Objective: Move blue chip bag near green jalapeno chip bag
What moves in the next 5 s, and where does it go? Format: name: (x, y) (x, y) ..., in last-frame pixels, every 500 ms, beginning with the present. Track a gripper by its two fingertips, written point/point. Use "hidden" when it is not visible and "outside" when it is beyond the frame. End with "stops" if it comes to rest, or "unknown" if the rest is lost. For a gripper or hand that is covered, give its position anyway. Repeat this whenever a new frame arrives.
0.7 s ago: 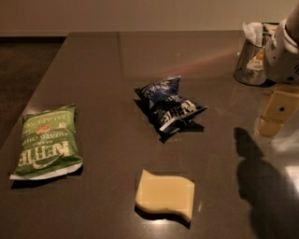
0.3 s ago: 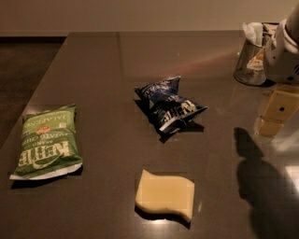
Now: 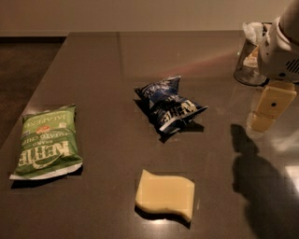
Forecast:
blue chip bag: (168, 104) (168, 104) (168, 104) (168, 104) (168, 104) (161, 103) (153, 101) (126, 108) (104, 114) (93, 118) (95, 120)
green jalapeno chip bag: (48, 144) (48, 144) (48, 144) (48, 144) (48, 144) (48, 144) (48, 144) (48, 144) (46, 146) (43, 147) (43, 148)
robot gripper: (254, 137)/(249, 125) (226, 138)/(224, 125) (200, 136)/(200, 120) (180, 131)/(182, 114) (169, 125)/(171, 108) (162, 119)/(164, 108) (156, 114)/(157, 108) (129, 121)/(130, 114) (110, 125)/(110, 118) (99, 129)/(100, 119) (97, 132)/(99, 115)

